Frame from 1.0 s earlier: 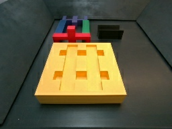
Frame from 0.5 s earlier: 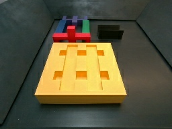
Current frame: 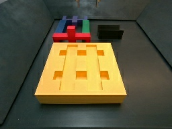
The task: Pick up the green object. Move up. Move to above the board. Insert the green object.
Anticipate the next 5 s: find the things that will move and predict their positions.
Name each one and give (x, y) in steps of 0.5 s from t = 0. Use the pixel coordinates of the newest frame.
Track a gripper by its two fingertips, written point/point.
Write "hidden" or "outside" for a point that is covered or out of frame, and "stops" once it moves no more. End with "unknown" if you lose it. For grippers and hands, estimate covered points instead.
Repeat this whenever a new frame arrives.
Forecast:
green rectangular block: (86, 29) (86, 29) (86, 29) (86, 29) (85, 28) (84, 28) (83, 25) (83, 21) hidden hidden hidden
robot gripper: (78, 8)/(97, 8) (79, 22)/(96, 22) (78, 30)/(94, 30) (81, 30)/(90, 30) (81, 30)/(89, 30) (80, 29)/(89, 29) (79, 25)/(88, 25) (79, 20)/(88, 20) outside outside outside

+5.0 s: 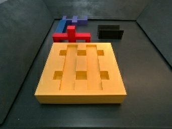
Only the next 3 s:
green rectangular block: hidden hidden (97, 13) (73, 42) (71, 50) (69, 57) (67, 64)
robot gripper: outside outside (82, 5)/(104, 5) (66, 36)/(84, 36) (65, 44)/(81, 44) (63, 51)/(78, 51) (61, 59)/(75, 59)

